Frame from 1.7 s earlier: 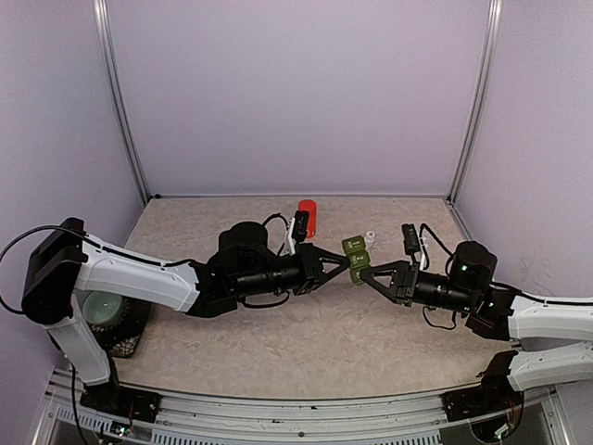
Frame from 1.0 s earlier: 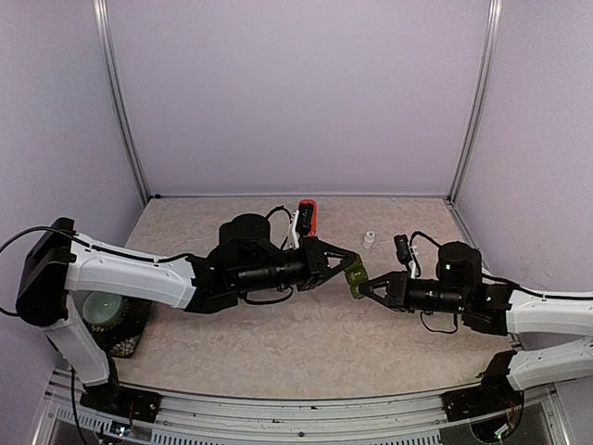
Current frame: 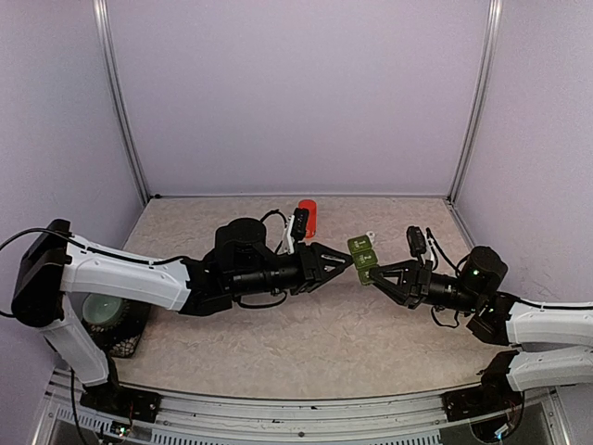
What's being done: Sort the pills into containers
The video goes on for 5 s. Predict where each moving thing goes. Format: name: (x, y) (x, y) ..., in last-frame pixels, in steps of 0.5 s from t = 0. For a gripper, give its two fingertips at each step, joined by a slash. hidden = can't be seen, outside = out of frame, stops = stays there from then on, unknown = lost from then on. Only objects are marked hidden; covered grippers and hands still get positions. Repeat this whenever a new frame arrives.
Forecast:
green pill organizer: (364, 260) (363, 258) (362, 257) (361, 255) (358, 257) (353, 274) (346, 275) (345, 283) (346, 293) stops
robot's left gripper: (343, 267)/(351, 260) (351, 264)/(358, 257) (352, 263)/(358, 258) (352, 261)/(354, 259) (351, 259)/(352, 259) (336, 251)/(354, 242) (313, 243)/(334, 236) (327, 264)/(337, 262) (330, 271)/(337, 270) (332, 280)/(337, 280) (334, 279)/(338, 279)
robot's right gripper: (371, 272)/(370, 276) (369, 275)/(369, 279) (369, 273)/(368, 276) (366, 269)/(366, 273) (362, 271)/(364, 274) (361, 280)/(363, 282) (358, 291)/(358, 292) (360, 299)/(359, 300) stops

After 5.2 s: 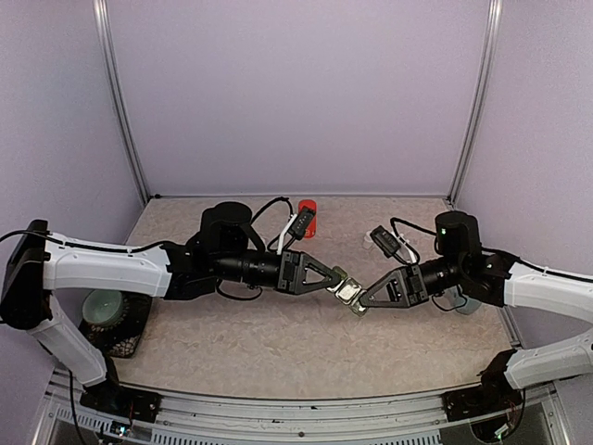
green pill organizer: (348, 291) (348, 289) (344, 280) (329, 288) (327, 278) (328, 279) (329, 279) (330, 279) (330, 279) (329, 279) (333, 285)
robot's left gripper: (334, 280)/(339, 280) (335, 279)/(339, 279) (327, 271)/(332, 268) (313, 288)/(318, 281) (316, 280)/(321, 272) (317, 281)/(321, 273) (319, 284)/(323, 275) (319, 283)/(323, 275) (318, 283)/(322, 275) (317, 282)/(321, 274) (322, 285)/(325, 277)
robot's right gripper: (362, 300)/(361, 301) (362, 299)/(360, 300) (362, 280)/(365, 273) (355, 288)/(370, 262) (331, 303)/(339, 283) (333, 295)/(339, 279) (331, 291)/(336, 278) (332, 290)/(334, 283) (333, 286)/(333, 285) (333, 283)/(333, 283) (340, 272)/(340, 272)

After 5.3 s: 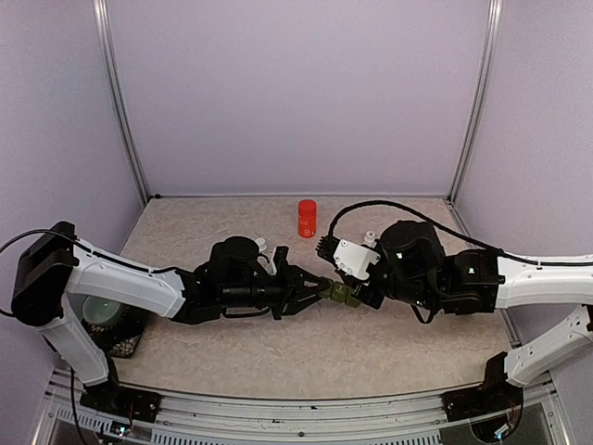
green pill organizer: (339, 292) (332, 287) (328, 286) (328, 283) (333, 286) (342, 296) (338, 293) stops
robot's right gripper: (337, 272)/(343, 259) (334, 297)/(342, 274) (335, 296)/(339, 284) (335, 290)/(336, 284) (335, 286)/(335, 285) (342, 276)/(346, 267) (339, 294)/(347, 268) (335, 302)/(344, 272) (335, 303)/(347, 267) (335, 303)/(345, 276) (335, 300)/(340, 284)

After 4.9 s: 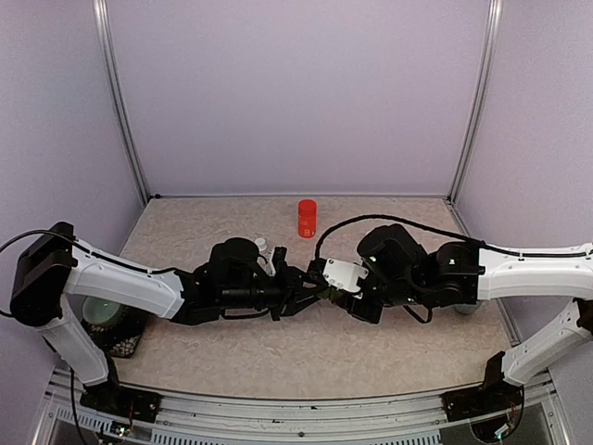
green pill organizer: (337, 294) (337, 294) (342, 313) (336, 315) (332, 309) (332, 305) stops
robot's left gripper: (322, 295)/(326, 287) (322, 296)/(327, 288) (325, 311)/(330, 304) (321, 313)/(326, 306) (318, 310)/(322, 303) (316, 305)/(321, 298) (316, 305)/(321, 299) (316, 306)/(321, 299) (316, 307)/(321, 301) (315, 308)/(321, 303) (312, 302)/(318, 297)
robot's right gripper: (335, 300)/(341, 283) (337, 299)/(341, 285) (342, 285)/(349, 267) (334, 305)/(346, 271) (329, 321)/(342, 288) (327, 317)/(336, 295) (325, 314)/(333, 291) (325, 316)/(333, 294) (327, 316)/(332, 301) (327, 318)/(331, 303) (325, 311)/(329, 297)

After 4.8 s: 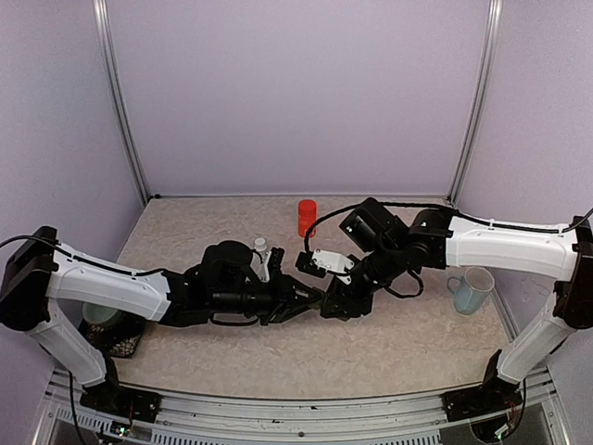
green pill organizer: (330, 303) (331, 307) (317, 320) (307, 328) (307, 327) (306, 326) (307, 322) (314, 321) (318, 323) (322, 318) (324, 299)
robot's left gripper: (312, 303)/(317, 297) (312, 304)/(318, 300) (295, 323)/(302, 320) (292, 322)/(299, 319) (291, 321)/(298, 318) (291, 320)/(298, 317) (290, 317)/(297, 314) (296, 316)/(303, 313) (303, 318)/(310, 316) (303, 316)/(310, 314) (307, 297)/(313, 293)
robot's right gripper: (324, 312)/(329, 298) (326, 313)/(329, 299) (327, 297)/(335, 277) (314, 332)/(328, 292) (307, 332)/(326, 293) (307, 332)/(326, 295) (317, 315)/(340, 279) (323, 308)/(347, 273) (321, 309)/(343, 275) (328, 299)/(351, 266) (340, 301)/(360, 267)

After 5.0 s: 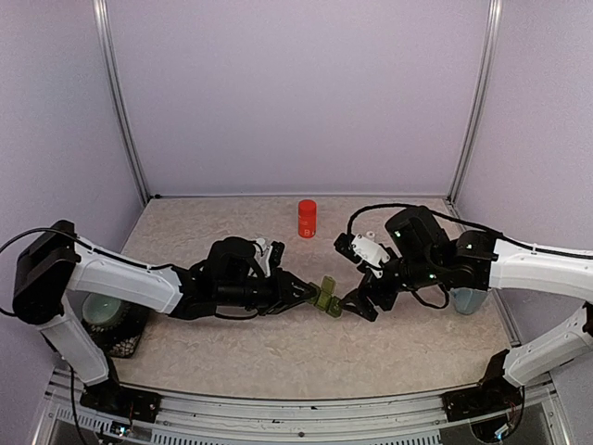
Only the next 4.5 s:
green pill organizer: (324, 299) (329, 295) (333, 290) (335, 290) (334, 292) (327, 300) (314, 315) (307, 324) stops
robot's left gripper: (308, 296)/(314, 292) (323, 285)/(327, 281) (322, 288)/(327, 283) (321, 288)/(325, 284) (318, 290)/(323, 286) (315, 293)/(321, 288) (300, 300)/(310, 292) (281, 305)/(292, 297) (273, 310)/(286, 302) (264, 302)/(281, 291)
robot's right gripper: (340, 305)/(359, 270) (335, 319)/(355, 287) (332, 310)/(352, 280) (337, 311)/(353, 284) (339, 311)/(351, 291) (339, 311)/(349, 294) (333, 310)/(343, 294) (327, 311)/(339, 296) (327, 330)/(340, 315) (329, 308)/(353, 286)

